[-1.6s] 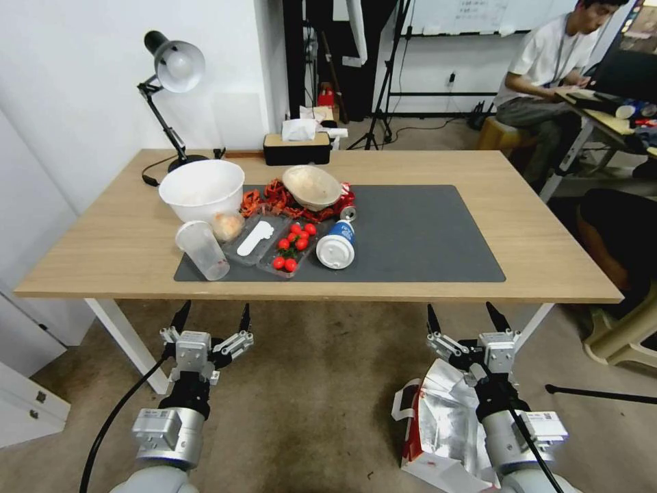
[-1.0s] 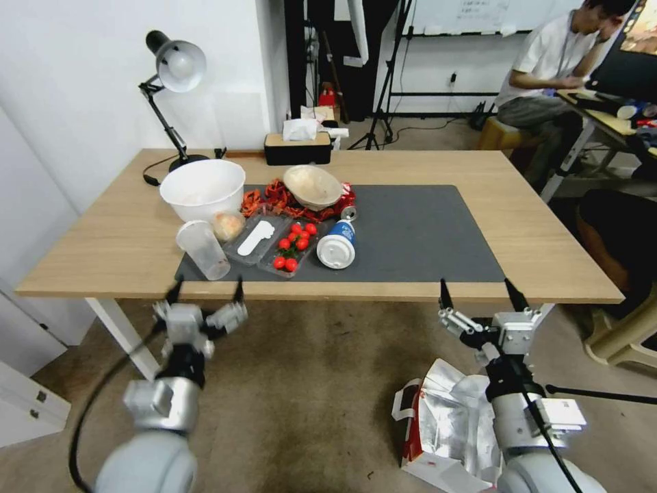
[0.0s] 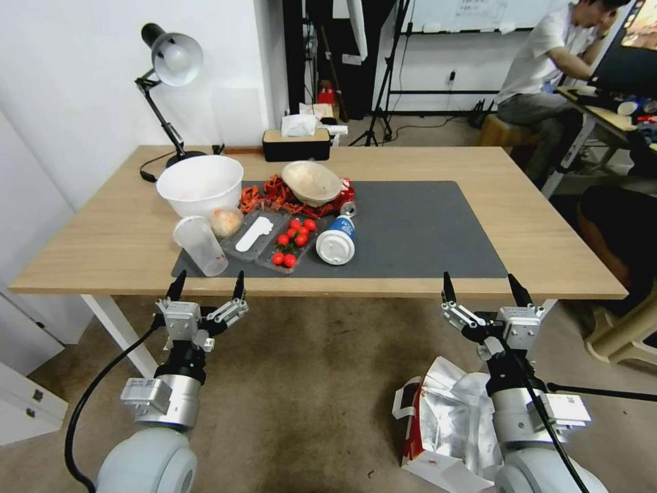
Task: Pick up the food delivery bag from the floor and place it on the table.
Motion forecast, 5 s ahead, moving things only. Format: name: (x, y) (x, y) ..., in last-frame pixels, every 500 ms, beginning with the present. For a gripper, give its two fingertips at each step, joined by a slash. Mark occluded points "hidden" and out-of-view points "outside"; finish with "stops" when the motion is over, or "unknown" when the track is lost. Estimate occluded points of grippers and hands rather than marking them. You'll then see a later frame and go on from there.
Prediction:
red and white delivery bag: (452, 430) (453, 428) (454, 425) (456, 422) (458, 419) (460, 417) (462, 415) (465, 412) (468, 409) (472, 406) (475, 404)

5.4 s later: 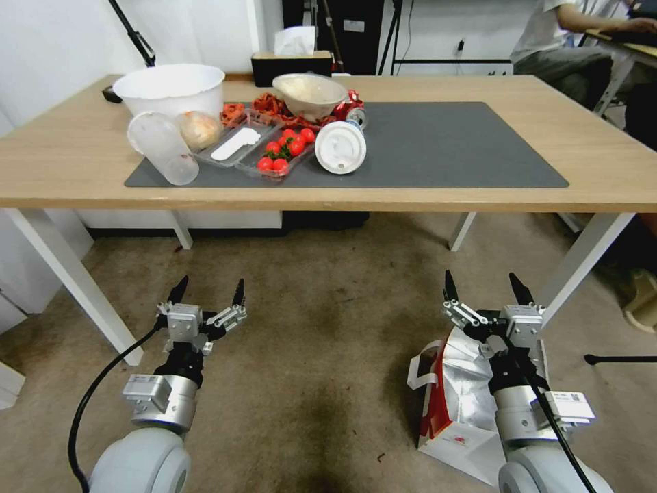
red and white delivery bag: (477, 402) (481, 399) (486, 396) (491, 393) (496, 390) (500, 386) stops
robot's right gripper: (511, 274)/(449, 272) (512, 274)/(450, 272) (509, 277)/(448, 275) (509, 277)/(448, 275) (507, 280)/(447, 277) (507, 281)/(447, 279) (509, 282)/(449, 279) (539, 291)/(477, 287) (594, 321)/(529, 312) (609, 347)/(546, 335) (608, 367)/(547, 353)

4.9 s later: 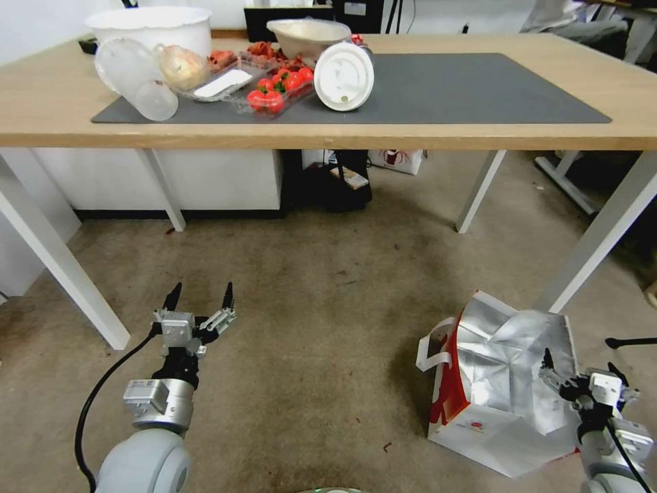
red and white delivery bag: (500, 385) (500, 385) (499, 385) (498, 384) (456, 352) (412, 332) (408, 368) (408, 377) (413, 384) stops
robot's left gripper: (183, 284)/(232, 283) (182, 283)/(231, 283) (180, 281)/(229, 280) (180, 282)/(228, 281) (176, 281)/(225, 279) (171, 276)/(220, 273) (167, 273)/(218, 270) (167, 269)/(220, 266) (176, 268)/(228, 268) stops
robot's right gripper: (609, 364)/(548, 350) (593, 373)/(544, 361) (571, 372)/(555, 368) (560, 369)/(560, 369) (503, 313)/(503, 313) (448, 276)/(448, 276) (430, 281)/(430, 281) (440, 293)/(440, 294) (443, 302)/(443, 303) (446, 301)/(446, 301) (447, 299)/(447, 299)

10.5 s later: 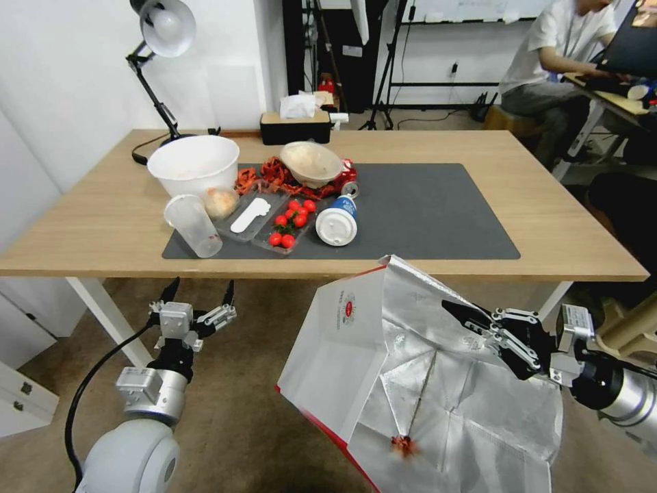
red and white delivery bag: (419, 389) (417, 390) (418, 390) (418, 390) (415, 384) (419, 333) (436, 229) (453, 202) (471, 195) (463, 184) (442, 179)
robot's left gripper: (181, 277)/(233, 280) (181, 277)/(233, 280) (181, 278)/(233, 281) (184, 276)/(235, 279) (183, 273)/(235, 276) (183, 275)/(234, 278) (187, 278)/(238, 281) (193, 281)/(244, 285) (193, 282)/(244, 287) (197, 284)/(248, 289) (199, 284)/(249, 289)
robot's right gripper: (447, 305)/(447, 305) (446, 305)/(446, 306) (447, 306)/(447, 306) (446, 306)/(446, 306) (447, 305)/(447, 305) (452, 273)/(452, 273) (525, 156)/(525, 156) (560, 148)/(560, 148) (558, 164)/(558, 164) (568, 157)/(557, 147) (573, 148)/(547, 129)

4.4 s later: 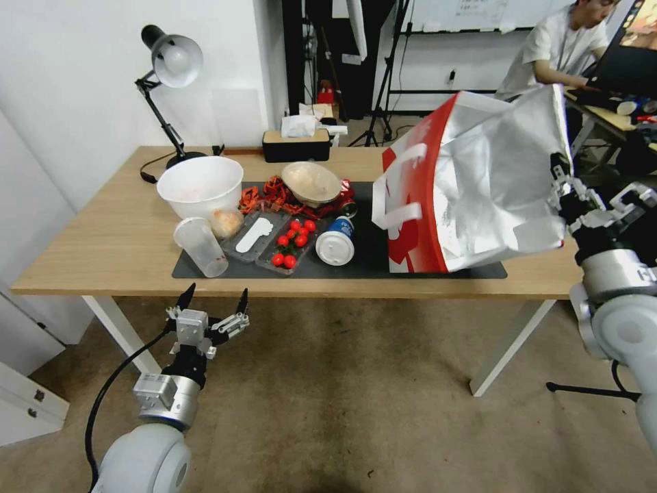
red and white delivery bag: (468, 186) (442, 179) stops
robot's right gripper: (565, 162)/(556, 155) (573, 148)/(548, 129) (578, 161)/(536, 150) (547, 212)/(492, 212) (519, 263)/(466, 265) (508, 280)/(456, 281) stops

